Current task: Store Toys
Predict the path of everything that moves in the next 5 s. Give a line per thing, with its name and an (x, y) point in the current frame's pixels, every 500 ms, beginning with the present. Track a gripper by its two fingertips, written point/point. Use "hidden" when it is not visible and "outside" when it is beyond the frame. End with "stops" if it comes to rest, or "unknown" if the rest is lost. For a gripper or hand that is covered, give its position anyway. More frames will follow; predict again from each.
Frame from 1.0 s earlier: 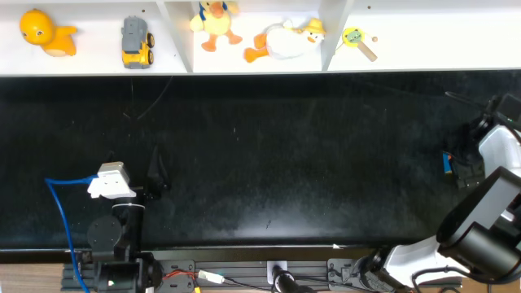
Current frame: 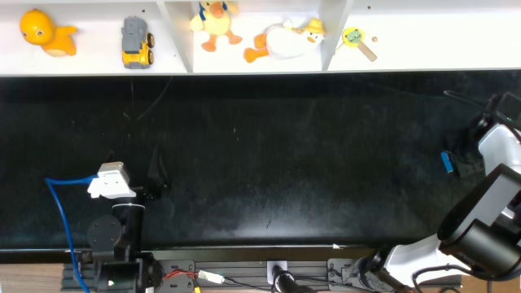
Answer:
multicolored puzzle cube: (455, 160) (464, 156) (487, 116) (488, 81) (477, 56) (466, 41) (449, 22) (447, 33) (446, 37) stops
robot's right gripper: (452, 153)/(460, 171) (447, 157)/(458, 174) (478, 106)/(497, 119) (471, 80)/(493, 85) (465, 52)/(489, 51) (453, 34)/(474, 35) (439, 19)/(460, 19) (428, 26)/(464, 28) (434, 38)/(476, 44) (423, 71)/(473, 69) (385, 89)/(437, 74)

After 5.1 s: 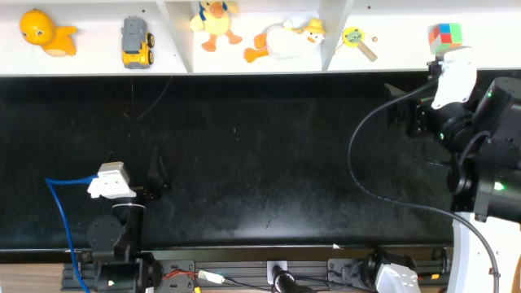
robot's right gripper: (384, 89)/(435, 75) (382, 88)/(431, 75) (373, 98)/(427, 90) (363, 141)/(403, 146) stops

